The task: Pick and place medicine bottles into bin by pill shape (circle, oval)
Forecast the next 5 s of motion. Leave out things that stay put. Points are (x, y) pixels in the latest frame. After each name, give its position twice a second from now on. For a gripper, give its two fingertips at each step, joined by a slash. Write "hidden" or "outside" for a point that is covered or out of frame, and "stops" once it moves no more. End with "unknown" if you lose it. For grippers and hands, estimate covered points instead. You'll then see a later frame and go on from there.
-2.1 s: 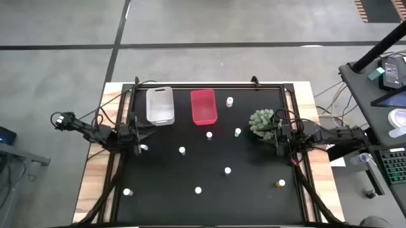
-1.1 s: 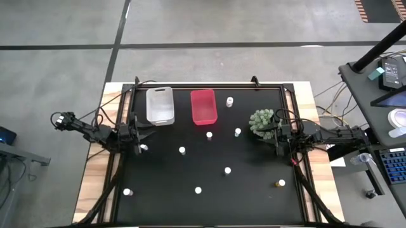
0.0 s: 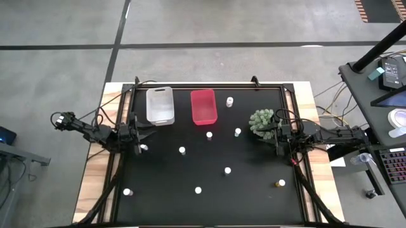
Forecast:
left gripper: (156, 125)/(156, 131) (156, 125)/(156, 131) (156, 125)/(156, 131) (156, 125)/(156, 131) (156, 125)/(156, 131) (155, 125)/(155, 130) (149, 119)/(149, 124) (139, 110)/(141, 115) (135, 111)/(137, 118) stops
right gripper: (257, 130)/(258, 139) (257, 130)/(258, 139) (257, 130)/(258, 139) (257, 130)/(258, 139) (257, 130)/(258, 139) (258, 130)/(258, 139) (261, 125)/(262, 133) (267, 116)/(266, 127) (267, 116)/(267, 126) (268, 113)/(268, 123) (258, 107)/(256, 116)

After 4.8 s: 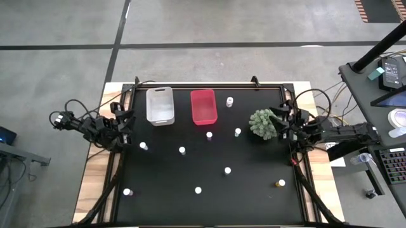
right gripper: (269, 108)/(268, 117) (242, 106)/(239, 115) (220, 115)/(219, 124) (209, 124)/(211, 132) (205, 130)/(212, 135) (205, 132)/(213, 137) (205, 133)/(213, 137) (206, 134)/(212, 137) (206, 133)/(212, 137) (201, 127)/(207, 130) (201, 105)/(207, 108)

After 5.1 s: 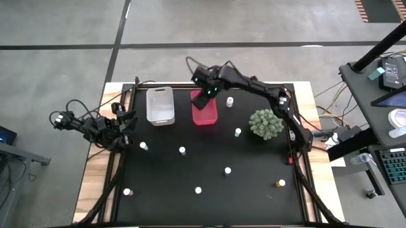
left gripper: (135, 110)/(138, 117) (135, 110)/(138, 117) (135, 110)/(138, 117) (136, 109)/(138, 116) (136, 109)/(138, 116) (136, 109)/(138, 116) (136, 109)/(138, 116) (136, 109)/(138, 116) (138, 110)/(141, 117) (147, 114)/(148, 120) (167, 119)/(167, 124)
right gripper: (201, 100)/(207, 104) (207, 89)/(213, 92) (204, 92)/(210, 96) (206, 94)/(211, 97) (206, 95)/(213, 99) (205, 97)/(213, 101) (204, 100)/(212, 104) (202, 103)/(212, 107) (213, 118)/(214, 129) (223, 120)/(223, 131) (232, 115)/(233, 127)

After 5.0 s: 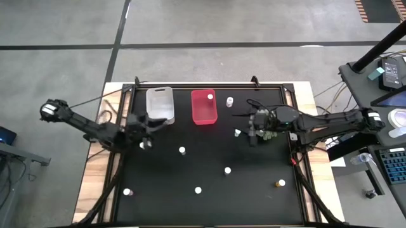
white-capped medicine bottle: (128, 192) (128, 192) (128, 192) hidden hidden hidden hidden (164, 196) (178, 161) (170, 118) hidden
left gripper: (167, 119)/(167, 124) (175, 157)/(171, 164) (169, 182)/(161, 190) (140, 190)/(129, 196) (133, 190)/(123, 196) (132, 190)/(125, 195) (142, 194)/(137, 199) (160, 196)/(155, 201) (180, 159)/(175, 164) (172, 115)/(166, 118) (170, 108)/(165, 110)
right gripper: (232, 115)/(233, 127) (237, 114)/(239, 127) (240, 114)/(242, 127) (240, 114)/(242, 127) (239, 115)/(241, 127) stops

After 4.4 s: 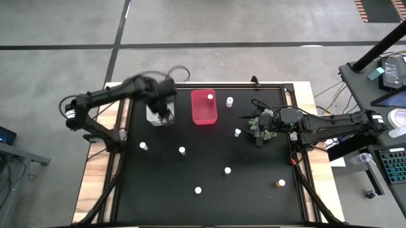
white-capped medicine bottle: (170, 118) hidden hidden hidden hidden hidden (164, 98) (164, 98) hidden (164, 98) (164, 98)
left gripper: (173, 117)/(167, 119) (171, 110)/(165, 112) (169, 103)/(163, 105) (167, 97)/(162, 99) (167, 97)/(162, 99) (168, 97)/(161, 99) (170, 95)/(160, 99) (190, 79)/(183, 83) (196, 110)/(197, 120) (202, 134)/(202, 144) (199, 130)/(196, 143)

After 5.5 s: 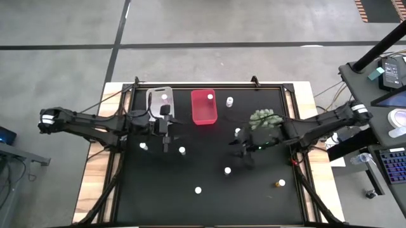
white-capped medicine bottle: (227, 171) (227, 171) hidden hidden hidden (208, 145) hidden hidden hidden hidden hidden
left gripper: (189, 124)/(187, 136) (184, 123)/(184, 135) (184, 122)/(184, 135) (184, 122)/(184, 134) (182, 122)/(182, 134) (174, 119)/(175, 131) (169, 118)/(170, 130) stops
right gripper: (228, 144)/(232, 155) (225, 164)/(227, 175) (226, 165)/(227, 176) (227, 167)/(227, 175) (225, 165)/(225, 171) (212, 149)/(213, 155) (203, 127)/(206, 131) (198, 106)/(204, 108) (199, 97)/(205, 98) stops

